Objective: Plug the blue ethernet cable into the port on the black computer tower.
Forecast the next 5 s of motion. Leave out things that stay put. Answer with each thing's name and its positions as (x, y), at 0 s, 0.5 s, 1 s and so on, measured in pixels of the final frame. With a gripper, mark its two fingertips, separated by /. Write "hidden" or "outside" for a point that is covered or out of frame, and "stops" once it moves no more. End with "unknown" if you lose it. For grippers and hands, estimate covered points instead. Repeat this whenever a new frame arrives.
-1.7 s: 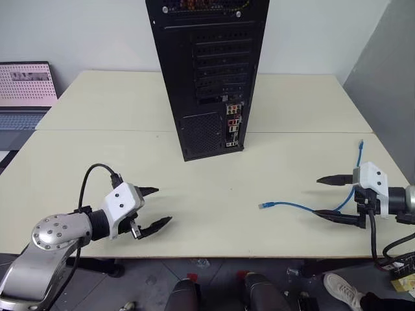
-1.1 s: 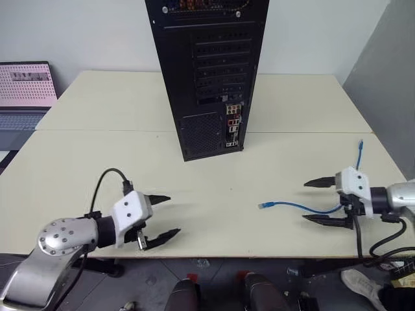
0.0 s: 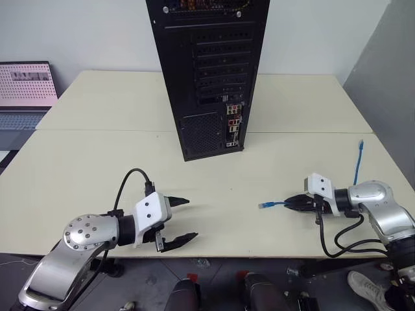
blue ethernet cable: (325, 192) (309, 193) (293, 194) (284, 195) (284, 195) (284, 191) (284, 192) (284, 192) (281, 191) (280, 191) (283, 184)
left gripper: (190, 201)/(198, 233) (198, 199)/(205, 225) (206, 196)/(212, 216) (212, 196)/(216, 209) (215, 197)/(216, 203) (219, 184)/(219, 191) (218, 188)/(217, 194) (218, 185)/(217, 192) (218, 184)/(217, 194) (209, 179)/(213, 200) (198, 160)/(210, 180)
right gripper: (284, 201)/(284, 205) (264, 200)/(264, 205) (244, 200)/(245, 204) (233, 199)/(234, 205) (236, 196)/(236, 208) (238, 180)/(235, 206) (229, 181)/(225, 201) (223, 183)/(220, 196) (222, 185)/(220, 190) (222, 181)/(221, 187) (230, 160)/(228, 164)

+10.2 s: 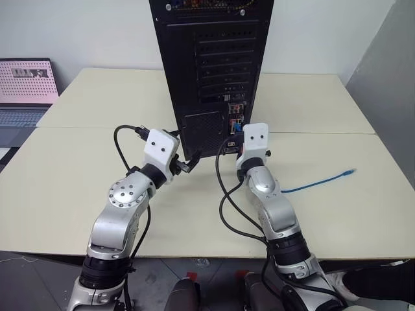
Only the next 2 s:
blue ethernet cable: (286, 173) (285, 173) (278, 171) (275, 170) (283, 172)
left gripper: (180, 131)/(202, 149) (180, 131)/(202, 149) (180, 131)/(214, 151) (177, 131)/(214, 150) (180, 133)/(207, 152)
right gripper: (240, 128)/(237, 130) (239, 128)/(235, 130) (233, 127)/(230, 129) (230, 126)/(226, 129) (240, 130)/(224, 135)

